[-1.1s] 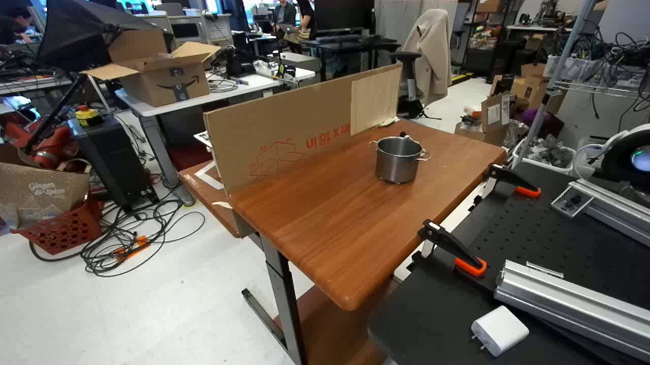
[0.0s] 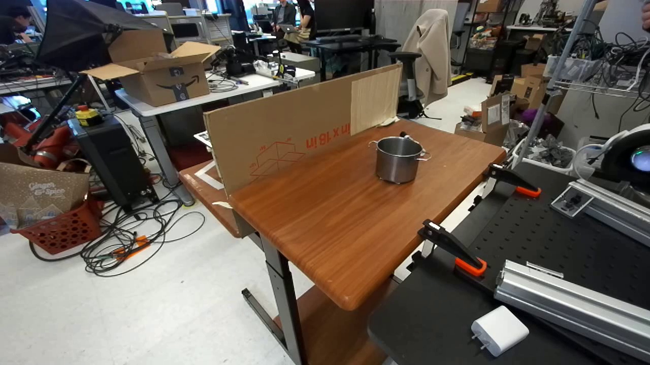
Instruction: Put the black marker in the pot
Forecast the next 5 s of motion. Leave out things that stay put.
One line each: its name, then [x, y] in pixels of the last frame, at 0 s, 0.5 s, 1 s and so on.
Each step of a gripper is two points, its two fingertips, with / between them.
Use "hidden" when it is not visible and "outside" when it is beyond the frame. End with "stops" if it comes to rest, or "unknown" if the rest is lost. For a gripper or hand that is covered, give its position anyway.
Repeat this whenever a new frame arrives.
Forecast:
black marker: [403, 143] [403, 143] [403, 143] [403, 143] [403, 143] [403, 143] [403, 143] [400, 143] [398, 131] [399, 109] [398, 102]
gripper: outside [418, 25]/[381, 17] [427, 60]/[393, 57] [422, 91]/[390, 88] [416, 117]/[385, 116] [416, 134]/[386, 133] [410, 141]/[389, 140] [400, 138]/[393, 138] [396, 129]/[390, 128] [398, 96]/[392, 95] [394, 88]/[387, 87]

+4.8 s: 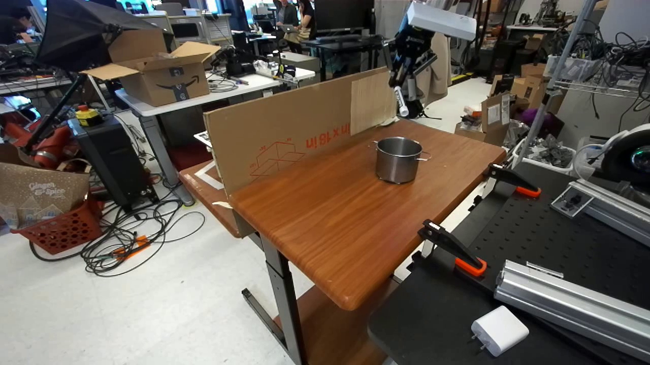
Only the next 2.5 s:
black marker: [399, 96] [397, 110] [394, 124] [395, 132] [395, 139] [396, 146]
gripper: [398, 88]/[391, 86] [391, 96]/[385, 95] [390, 106]/[384, 106] [386, 118]/[379, 118] [389, 116]/[372, 115] [397, 111]/[364, 110]

